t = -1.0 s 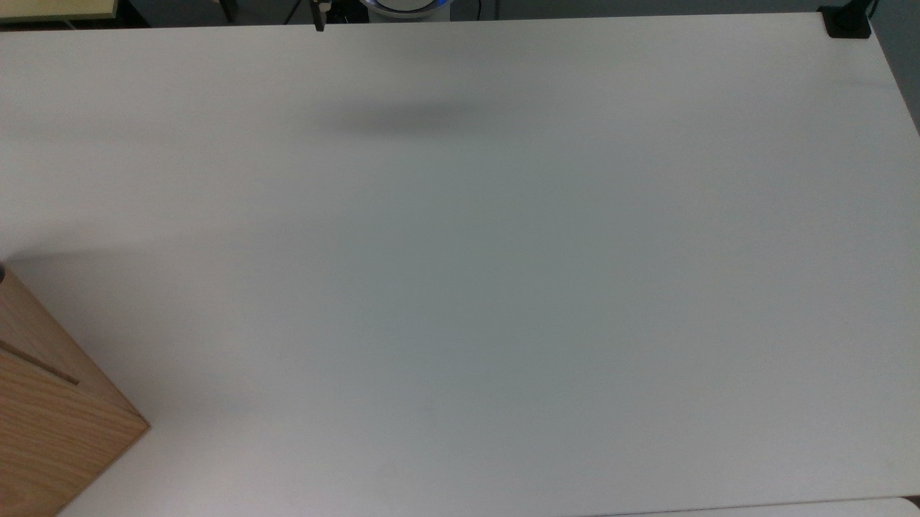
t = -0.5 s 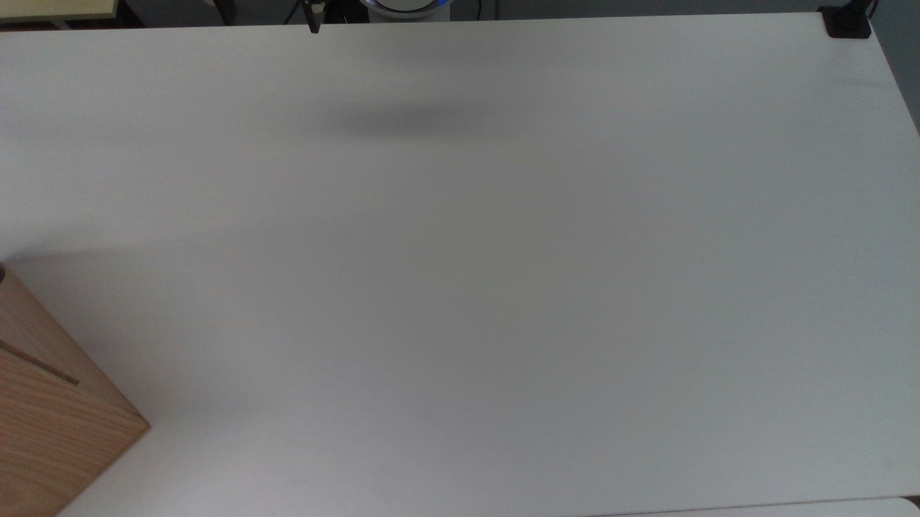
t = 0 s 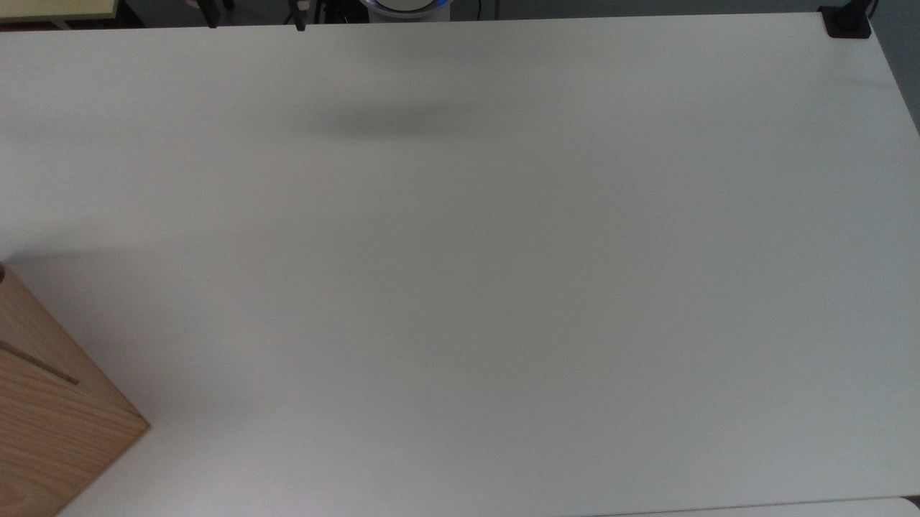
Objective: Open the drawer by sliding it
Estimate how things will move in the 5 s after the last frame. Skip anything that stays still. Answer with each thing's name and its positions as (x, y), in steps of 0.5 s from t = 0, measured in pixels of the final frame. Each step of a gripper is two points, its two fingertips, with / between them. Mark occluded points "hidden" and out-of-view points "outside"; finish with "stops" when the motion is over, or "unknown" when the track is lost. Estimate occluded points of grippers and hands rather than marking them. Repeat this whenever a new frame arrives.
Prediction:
wooden drawer with black handle: (23, 325) (23, 325) (23, 325) (23, 325) (23, 325) (25, 322) (41, 281) (63, 224) (73, 204) stops
gripper: (220, 30)/(299, 34) (160, 65)/(244, 48) outside/(85, 154) outside/(35, 242) outside outside (5, 200)/(21, 199) (88, 143)/(102, 143) (148, 86)/(152, 86) (201, 79)/(234, 75) outside

